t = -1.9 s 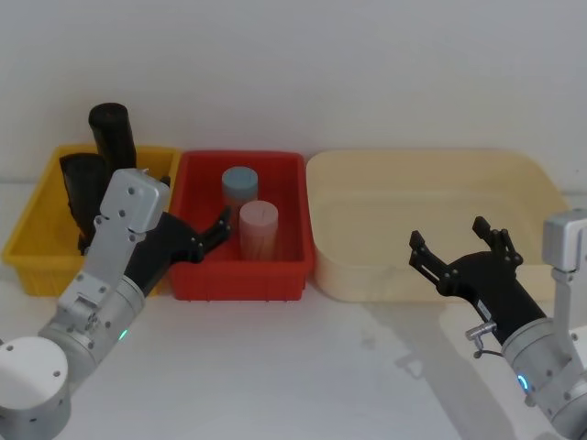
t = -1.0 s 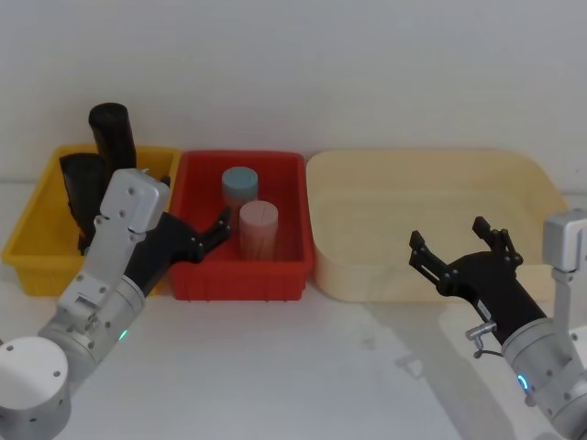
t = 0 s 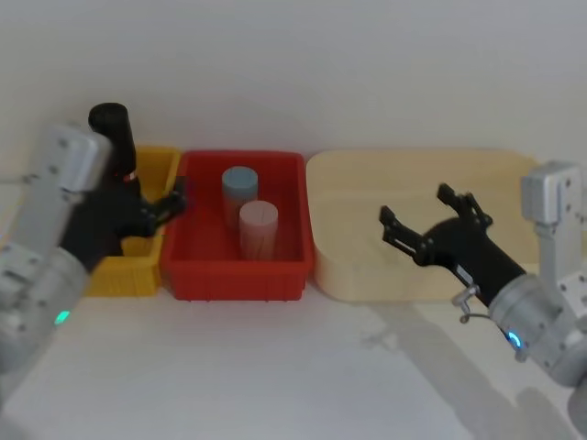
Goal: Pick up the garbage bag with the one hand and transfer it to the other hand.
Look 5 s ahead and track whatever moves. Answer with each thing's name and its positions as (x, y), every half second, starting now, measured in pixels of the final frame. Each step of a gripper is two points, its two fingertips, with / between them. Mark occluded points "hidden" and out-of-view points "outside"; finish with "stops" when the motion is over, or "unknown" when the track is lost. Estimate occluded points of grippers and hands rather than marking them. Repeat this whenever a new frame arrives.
robot's left gripper: (117, 148)/(184, 179) outside/(74, 193) (1, 174)/(70, 197) (28, 170)/(92, 192) (51, 179)/(110, 201) (64, 185)/(122, 205) (76, 182)/(133, 200) (81, 176)/(137, 194) stops
robot's right gripper: (384, 213)/(439, 190) (322, 179)/(370, 149) (265, 164)/(306, 130) (242, 164)/(281, 129) (237, 171)/(276, 137) (237, 169)/(276, 135) (237, 173)/(275, 139) (235, 188)/(271, 154) (242, 208)/(275, 172) (238, 220)/(270, 184) (235, 229)/(266, 192)

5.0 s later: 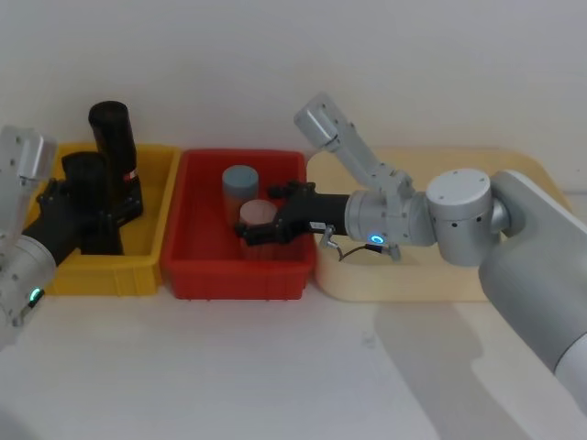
black garbage bag roll: (94, 207) (94, 207) (94, 207) (97, 207) (100, 200) (105, 183) (128, 155) (205, 124) (299, 104) (369, 97) (397, 95)
pink-lidded toothpick jar: (259, 230) (259, 230) (259, 230) (259, 229) (260, 219) (260, 197) (282, 167) (354, 139) (432, 158) (484, 205) (488, 220)
robot's left gripper: (82, 173)/(139, 191) (82, 173)/(139, 191) (84, 173)/(138, 190) (96, 177)/(127, 186) (99, 178)/(124, 185) (102, 161)/(128, 169) (121, 111)/(148, 119) (195, 79)/(220, 88) (306, 65)/(329, 74) (382, 60)/(404, 69) (405, 58)/(427, 67)
robot's right gripper: (235, 229)/(266, 192) (237, 231)/(267, 193) (239, 232)/(266, 196) (243, 227)/(262, 202) (243, 227)/(262, 202) (238, 209)/(258, 183) (262, 152)/(285, 125) (333, 120)/(361, 95) (420, 131)/(452, 110) (468, 162)/(518, 137) (462, 163)/(511, 137)

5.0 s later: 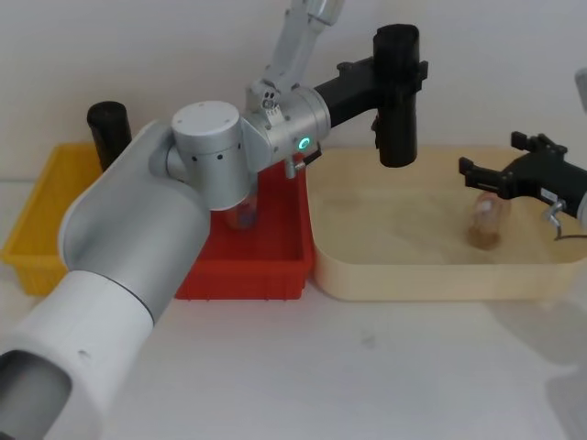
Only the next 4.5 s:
black garbage bag roll: (397, 95) (404, 95) (405, 95) (406, 95) (406, 95) (405, 97) (404, 97) (403, 96) (423, 93) (471, 104)
robot's left gripper: (405, 58)/(427, 67) (412, 58)/(435, 67) (414, 58)/(436, 67) (415, 58)/(437, 67) (415, 58)/(437, 67) (415, 58)/(437, 67) (415, 58)/(437, 67) (409, 55)/(445, 70) (401, 53)/(452, 73) (401, 53)/(452, 73)
robot's right gripper: (462, 163)/(511, 137) (413, 148)/(458, 122) (387, 140)/(430, 113) (385, 137)/(430, 108) (376, 135)/(421, 106) (378, 128)/(406, 110) (377, 128)/(403, 110) (376, 128)/(402, 111) (398, 122)/(425, 106) (444, 129)/(472, 117)

